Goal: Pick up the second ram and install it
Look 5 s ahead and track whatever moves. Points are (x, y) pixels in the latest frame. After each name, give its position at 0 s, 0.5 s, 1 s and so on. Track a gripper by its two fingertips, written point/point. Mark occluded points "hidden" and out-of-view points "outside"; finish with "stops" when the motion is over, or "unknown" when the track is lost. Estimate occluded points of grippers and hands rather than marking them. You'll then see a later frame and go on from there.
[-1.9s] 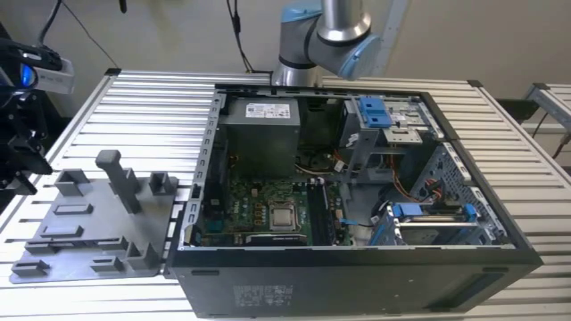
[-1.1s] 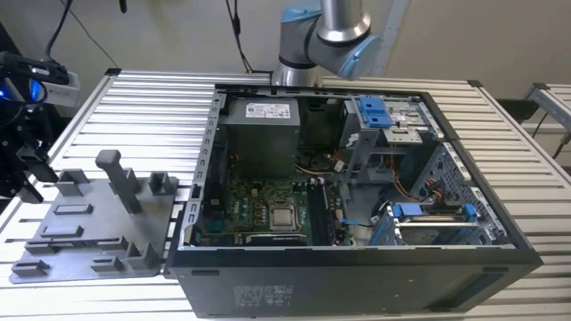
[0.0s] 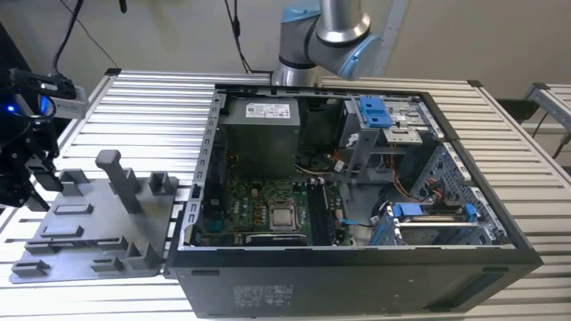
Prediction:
gripper: (52, 193)/(40, 213) (55, 197)/(43, 217) (57, 201)/(46, 220) (59, 204)/(48, 224) (61, 208)/(51, 227) (63, 211)/(53, 230) (64, 214)/(55, 233) (66, 217)/(57, 236) (68, 220)/(59, 239) (69, 222)/(61, 241) (69, 226)/(61, 245)

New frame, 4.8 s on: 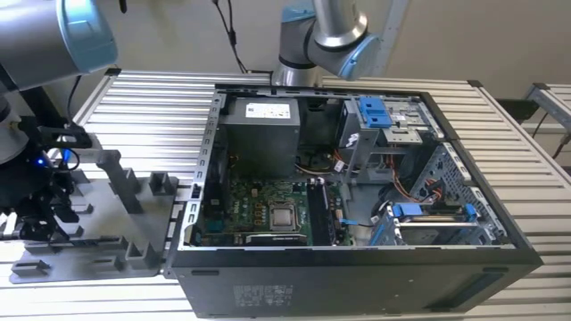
gripper: (69, 224)/(61, 243) (68, 229)/(60, 248) (68, 235)/(60, 254) stops

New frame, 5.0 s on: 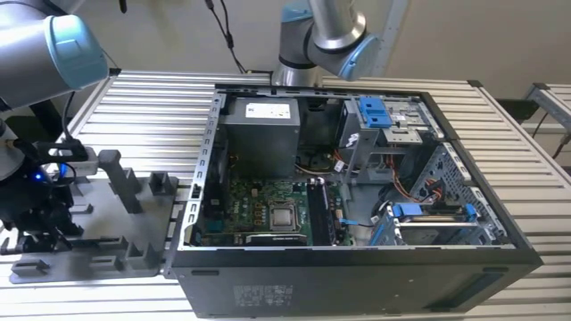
gray RAM stick: (76, 244) (76, 243) (76, 242) (76, 242) (76, 242) (75, 241) (74, 240) (72, 238) (70, 235) (68, 232) (66, 230)
gripper: (71, 236)/(64, 254) (69, 242)/(67, 248) (68, 244)/(67, 246) (68, 244)/(67, 246) (68, 244)/(67, 246) (68, 244)/(67, 246) (67, 243)/(66, 245) (65, 240)/(64, 242) (62, 238)/(61, 240) (59, 235)/(58, 237) (57, 232)/(56, 235)

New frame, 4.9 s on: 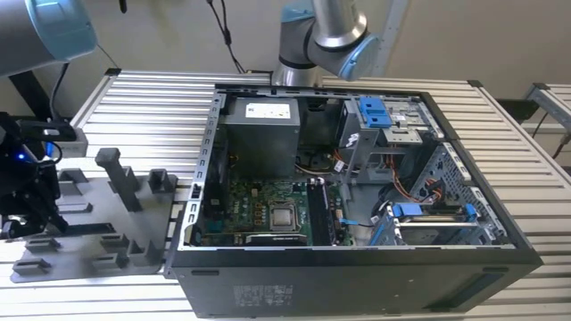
gray RAM stick: (66, 230) (64, 228) (62, 226) (62, 225) (60, 223) (58, 222) (56, 220) (54, 217) (52, 215) (49, 212) (46, 208)
gripper: (57, 233)/(56, 235) (55, 231)/(54, 233) (54, 229)/(53, 231) (53, 227)/(52, 229) (53, 225)/(52, 228) (52, 224)/(51, 226) (49, 221)/(48, 224) (47, 219)/(45, 221) (45, 216)/(43, 219) (42, 213)/(40, 216) (39, 210)/(37, 213)

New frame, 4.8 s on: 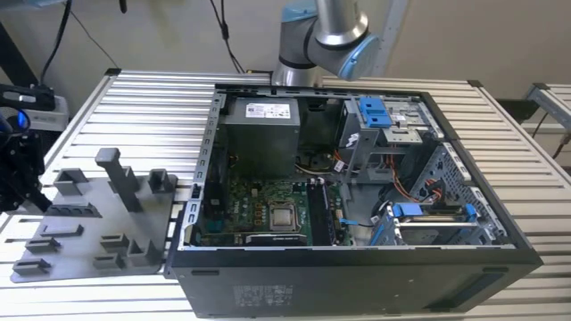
gray RAM stick: (47, 210) (44, 207) (42, 203) (39, 200) (35, 197) (31, 193) (28, 188) (24, 184) (21, 181) (18, 178) (14, 174)
gripper: (40, 211)/(38, 214) (37, 208)/(35, 211) (33, 205)/(32, 207) (30, 202)/(29, 204) (26, 198)/(25, 200) (23, 194)/(21, 196) (19, 190)/(17, 192) (14, 185)/(13, 188) (11, 182)/(9, 184) (8, 179)/(6, 181) (4, 174)/(1, 177)

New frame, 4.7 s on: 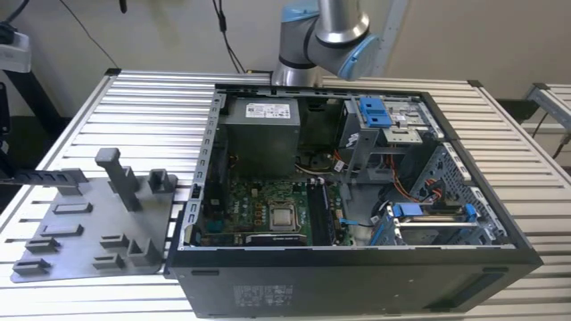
gray RAM stick: (17, 177) (12, 172) (8, 166) (4, 159) (1, 151) (0, 143) (0, 137) (0, 133) stops
gripper: (6, 177)/(4, 180) (2, 172)/outside outside outside outside outside outside outside outside outside outside

